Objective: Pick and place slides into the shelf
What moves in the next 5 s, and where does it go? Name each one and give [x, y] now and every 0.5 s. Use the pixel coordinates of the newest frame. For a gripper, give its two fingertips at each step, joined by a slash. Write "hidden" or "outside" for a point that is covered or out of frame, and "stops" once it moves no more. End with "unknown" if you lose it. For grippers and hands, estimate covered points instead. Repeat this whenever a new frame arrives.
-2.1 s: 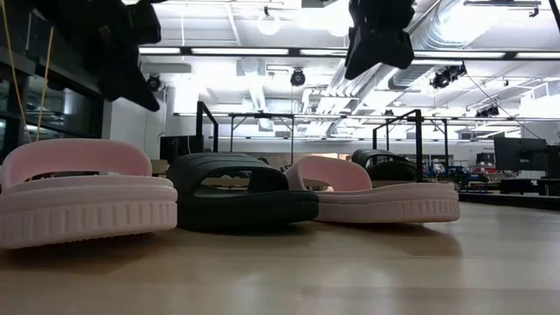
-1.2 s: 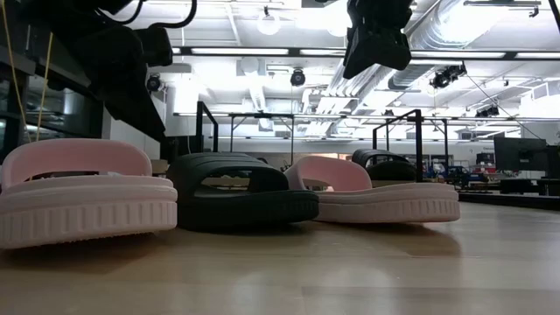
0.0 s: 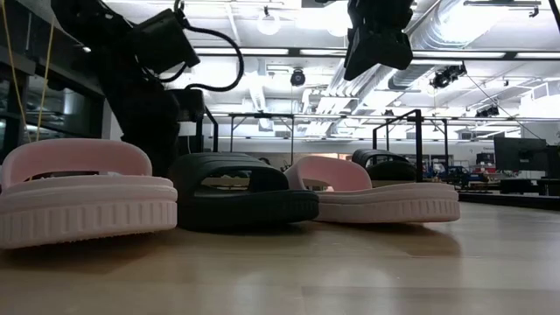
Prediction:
black slide sandal: [240, 193] [242, 192] [238, 187] [234, 186] [230, 185] [227, 185] [227, 185] [225, 178] [214, 141] [202, 105] [186, 68]
robot's left gripper: [183, 194]/[183, 191] [182, 198]/[182, 194] [184, 205]/[183, 202] [185, 212]/[186, 209] [186, 212]/[186, 210] [187, 211]/[186, 210] [190, 201]/[190, 201] [190, 201]/[190, 200] [197, 169]/[197, 169] [194, 125]/[194, 125] [178, 100]/[178, 100]
robot's right gripper: [348, 79]/[347, 69] [348, 79]/[347, 69] [348, 79]/[347, 69] [348, 79]/[347, 69] [348, 79]/[347, 69] [348, 79]/[347, 69] [348, 79]/[347, 69] [348, 79]/[347, 69] [346, 77]/[346, 67] [337, 67]/[338, 57] [323, 21]/[326, 11]

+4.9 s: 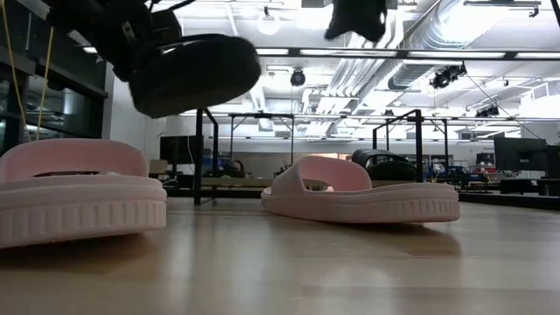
black slide sandal: [193, 75] [156, 40] [170, 10] [190, 4] [204, 1] [208, 0] [211, 0] [216, 0] [220, 0] [221, 0] [226, 10]
robot's left gripper: [182, 103]/[182, 103] [168, 83]/[168, 83] [181, 47]/[181, 46] [189, 45]/[188, 45] [205, 30]/[205, 30] [208, 26]/[208, 26] [213, 17]/[213, 16] [221, 26]/[221, 26] [224, 19]/[224, 19] [223, 20]/[223, 19] [225, 39]/[225, 32]
robot's right gripper: [328, 38]/[331, 27] outside outside outside outside outside outside outside outside outside outside

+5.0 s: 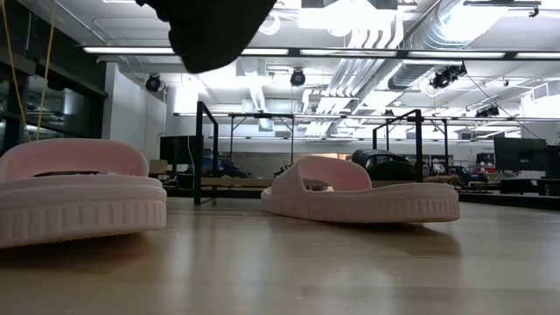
black slide sandal: [226, 10] [264, 16] [299, 17] [326, 18] [352, 34] [370, 51] [377, 54] [338, 22] [312, 54] [325, 95] [331, 120]
robot's left gripper: [225, 39]/[225, 32] [208, 67]/[210, 63] [217, 57]/[217, 51] [229, 38]/[223, 27] [225, 11]/outside outside outside outside outside stops
robot's right gripper: outside outside outside outside [377, 6]/[377, 6] [384, 27]/[384, 27] [383, 32]/[383, 32] outside [323, 35]/[323, 35] [333, 82]/[333, 82] [339, 95]/[339, 95]

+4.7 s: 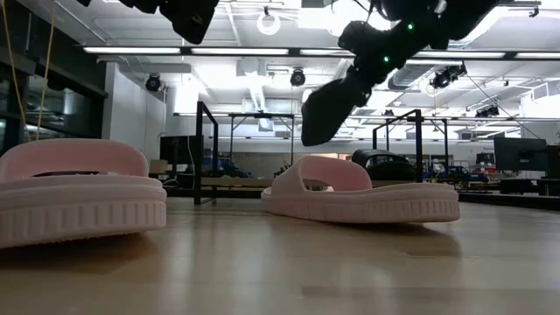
black slide sandal: [330, 111] [332, 126] [333, 140] [335, 155] [337, 161] [339, 166] [342, 172] stops
robot's left gripper: [216, 0]/outside [216, 0]/outside [215, 1]/outside [215, 2]/outside [215, 2]/outside [215, 2]/outside [215, 2]/outside [215, 2]/outside [214, 3]/outside [217, 18]/[206, 6] [214, 40]/[207, 29]
robot's right gripper: [338, 91]/[338, 91] [339, 102]/[339, 102] [333, 120]/[333, 120] [342, 136]/[342, 136] [345, 141]/[345, 141] [348, 148]/[348, 148] [354, 158]/[354, 158] [355, 163]/[356, 155] [350, 160]/[351, 150] [345, 140]/[347, 130] [345, 103]/[348, 96]

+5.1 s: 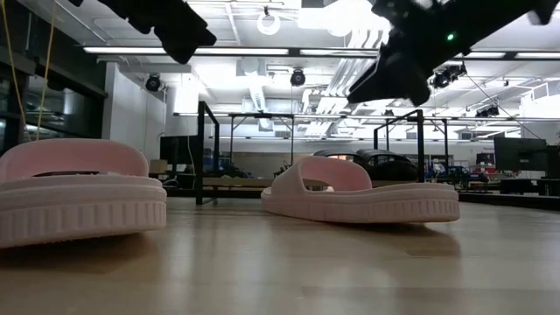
robot's left gripper: [213, 41]/[206, 31] [206, 50]/[198, 38] [179, 51]/[169, 36] [156, 7]/outside [139, 56]/[127, 42] [144, 92]/[137, 88] [142, 135]/[138, 133] [144, 138]/[140, 134] [150, 128]/[145, 122] [159, 118]/[154, 113] [164, 97]/[160, 90]
robot's right gripper: [347, 100]/[349, 92] [340, 42]/[341, 37] [345, 52]/[345, 46] [345, 52]/[346, 47] [345, 54]/[345, 47] [343, 57]/[343, 51] [343, 57]/[343, 51] [343, 58]/[344, 52] [343, 57]/[342, 52] [308, 73]/[306, 68] [229, 99]/[230, 91]

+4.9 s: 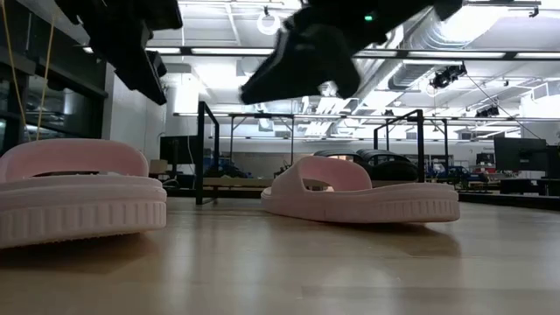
pink slide sandal: [77, 194] [77, 194] [77, 194] [77, 194] [84, 193] [92, 192] [98, 194] [98, 194] [138, 176] [178, 157] [217, 153]
robot's left gripper: [163, 103]/[159, 96] [166, 85]/[162, 77] [167, 84]/[163, 77] [168, 84]/[163, 77] [168, 84]/[164, 76] [169, 83]/[164, 76] [169, 83]/[164, 76] [169, 83]/[164, 76] [169, 83]/[164, 76] [176, 82]/[172, 77] [178, 72]/[173, 69]
robot's right gripper: [243, 100]/[244, 92] [218, 108]/[219, 98] [180, 126]/[185, 114] [136, 157]/[142, 141] [135, 155]/[142, 140] [133, 173]/[142, 157] [139, 167]/[144, 157] [143, 162]/[143, 162] [164, 165]/[164, 165] [195, 121]/[195, 121] [228, 118]/[228, 118]

